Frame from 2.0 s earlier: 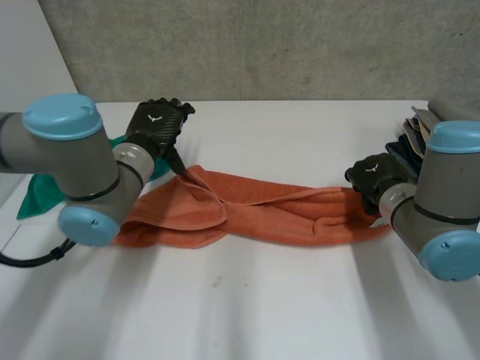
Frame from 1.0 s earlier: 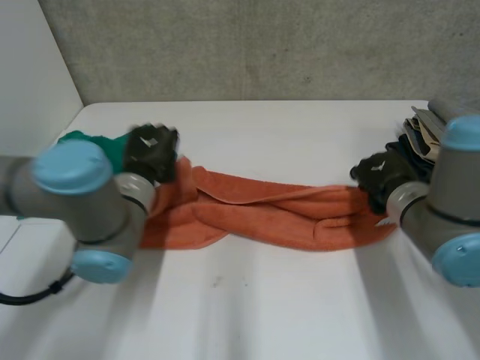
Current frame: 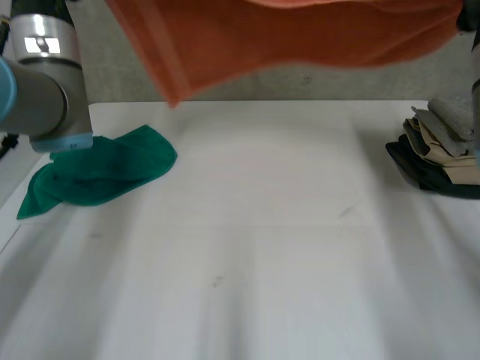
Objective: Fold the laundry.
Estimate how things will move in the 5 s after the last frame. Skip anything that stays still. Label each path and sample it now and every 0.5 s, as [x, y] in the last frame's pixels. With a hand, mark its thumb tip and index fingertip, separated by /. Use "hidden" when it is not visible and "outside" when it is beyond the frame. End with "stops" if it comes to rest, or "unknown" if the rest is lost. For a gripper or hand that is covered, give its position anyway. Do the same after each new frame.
orange towel: [266, 30] [283, 144] [283, 182] [284, 200] [286, 232] [288, 231] [301, 219] [316, 204] [254, 188] [281, 157] [265, 82]
left robot hand: outside [133, 160]/[139, 141] [130, 170]/[137, 149] [113, 167]/[123, 145] [115, 206]/[130, 175] [164, 289]/[186, 244] [174, 307]/[196, 258] [134, 228]/[147, 202] [70, 137]/[80, 102] [113, 115]/[121, 96] [92, 103]/[99, 82]
right robot hand: [463, 29]/[461, 9] [393, 194]/[378, 166] [395, 222]/[381, 197] [425, 202]/[410, 179] [461, 183]/[444, 160] [447, 194]/[435, 169] [461, 198]/[451, 173] [476, 185]/[466, 161] outside [443, 122]/[430, 96] [434, 95]/[425, 68]

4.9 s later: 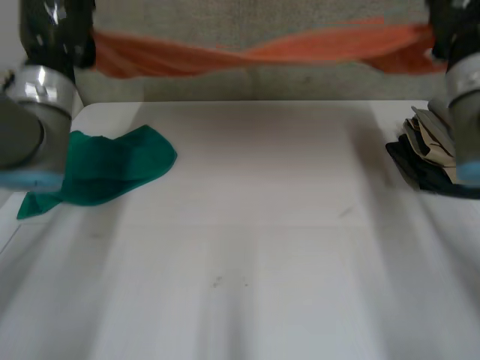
orange towel: [266, 52] [261, 200] [265, 213] [271, 219] [278, 222] [309, 229] [286, 229] [289, 229] [284, 229] [262, 231] [250, 233]
left robot hand: [86, 65]/[91, 45] [113, 256]/[127, 229] [123, 224]/[138, 197] [132, 213]/[147, 174] [141, 217]/[154, 157] [141, 212]/[153, 142] [137, 204]/[149, 131] [141, 209]/[154, 136] [144, 211]/[157, 138] [137, 201]/[148, 127] [139, 193]/[147, 116]
right robot hand: [438, 57]/[433, 30] [420, 246]/[395, 218] [402, 200]/[382, 171] [417, 197]/[400, 167] [453, 221]/[437, 191] outside [270, 210]/[230, 161] [305, 193]/[281, 134] [318, 211]/[311, 178] [234, 254]/[211, 218] [204, 286]/[157, 221]

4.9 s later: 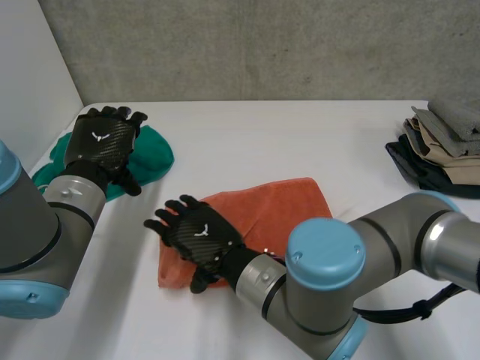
orange towel: [249, 232] [256, 236] [262, 240] [269, 244] [253, 251] [247, 256] [243, 256] [239, 254] [240, 229] [283, 157] [444, 29]
left robot hand: [137, 193]/[145, 116] [147, 192]/[156, 115] [157, 192]/[168, 114] [167, 192]/[179, 112] [207, 206]/[219, 124] [226, 258]/[230, 182] [239, 242]/[265, 166] [251, 216]/[294, 135] [252, 214]/[293, 133] [246, 200]/[288, 118] [246, 179]/[288, 90]
right robot hand: [196, 290]/[146, 223] [239, 269]/[199, 213] [283, 247]/[251, 203] [326, 225]/[304, 193] [301, 237]/[276, 173] [288, 264]/[259, 197] [288, 292]/[247, 228] [283, 299]/[235, 232] [276, 267]/[236, 209] [314, 181]/[291, 144] [478, 31]/[473, 7]

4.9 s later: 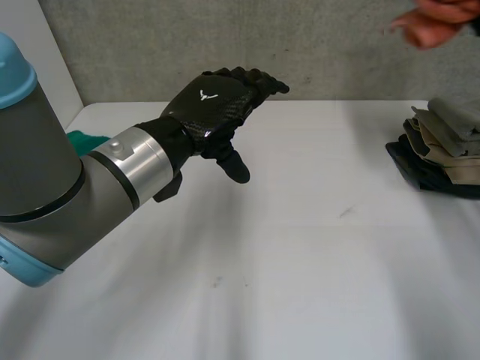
orange towel: [443, 19] [452, 72] [459, 114] stops
green towel: [99, 168] [99, 168] [99, 168] [99, 168] [111, 165] [158, 164] [180, 181] [191, 179] [288, 230] [311, 244] [318, 226]
left robot hand: [245, 179]/[287, 90] [248, 180]/[291, 90] [224, 161]/[258, 73] [110, 104]/[112, 30] [106, 153]/[115, 132] [202, 129]/[213, 95] [209, 173]/[223, 129] [189, 168]/[202, 139] [297, 206]/[324, 141] [228, 222]/[257, 158] [227, 225]/[251, 178]
right robot hand: [478, 31]/[473, 7] outside outside [458, 112]/[442, 43] [388, 235]/[354, 167] [400, 233]/[371, 164] [401, 235]/[373, 166] [402, 237]/[374, 168] [409, 233]/[385, 163] [360, 248]/[321, 176] [344, 208]/[315, 157]

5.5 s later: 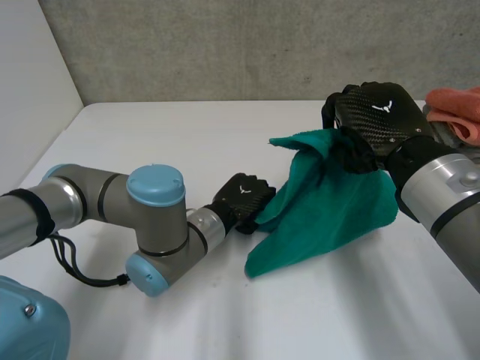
green towel: [326, 204] [307, 125] [289, 47] [265, 114] [250, 184] [250, 187] [257, 166] [259, 106] [259, 36] [256, 75] [254, 115]
left robot hand: [253, 229]/[272, 198] [194, 149]/[209, 123] [136, 69]/[146, 49] [139, 150]/[150, 125] [169, 234]/[182, 198] [185, 237]/[198, 203] [120, 137]/[131, 103] [87, 74]/[95, 47] [66, 26]/[73, 9] [66, 59]/[75, 40] [67, 92]/[77, 70]
right robot hand: [339, 154]/[327, 129] [373, 97]/[362, 77] [407, 39]/[396, 25] [388, 136]/[374, 113] [371, 220]/[353, 189] [374, 226]/[356, 193] [442, 141]/[424, 106] [454, 91]/[441, 57] [449, 56]/[440, 22] [445, 86]/[433, 51] [442, 116]/[425, 80]

